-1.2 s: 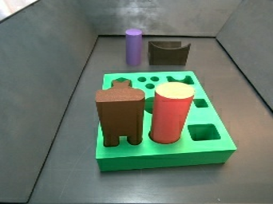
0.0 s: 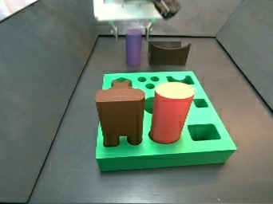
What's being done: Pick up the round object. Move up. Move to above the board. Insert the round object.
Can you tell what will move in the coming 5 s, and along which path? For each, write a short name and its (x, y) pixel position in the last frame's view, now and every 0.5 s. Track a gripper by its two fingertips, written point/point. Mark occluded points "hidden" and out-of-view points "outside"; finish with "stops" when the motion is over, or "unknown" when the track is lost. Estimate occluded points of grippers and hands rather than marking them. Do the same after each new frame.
purple cylinder: (134, 47) (132, 46) (131, 46) (130, 45) (125, 27) (120, 10) hidden hidden hidden hidden (135, 0)
gripper: (146, 40)/(120, 41) (139, 46)/(127, 47) (137, 46)/(126, 47) (137, 43)/(125, 44) (137, 27)/(124, 28) (128, 2)/(114, 5) outside outside outside outside outside

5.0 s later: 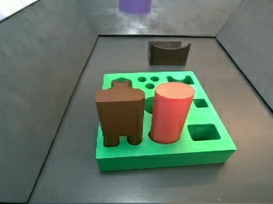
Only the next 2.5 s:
purple cylinder: (135, 0) (138, 17) (153, 39) (159, 57) (162, 74) (160, 84)
gripper: outside (151, 9)/(127, 8) (167, 37)/(144, 36) (176, 61)/(155, 60) (175, 73)/(154, 72) (172, 84)/(152, 84)

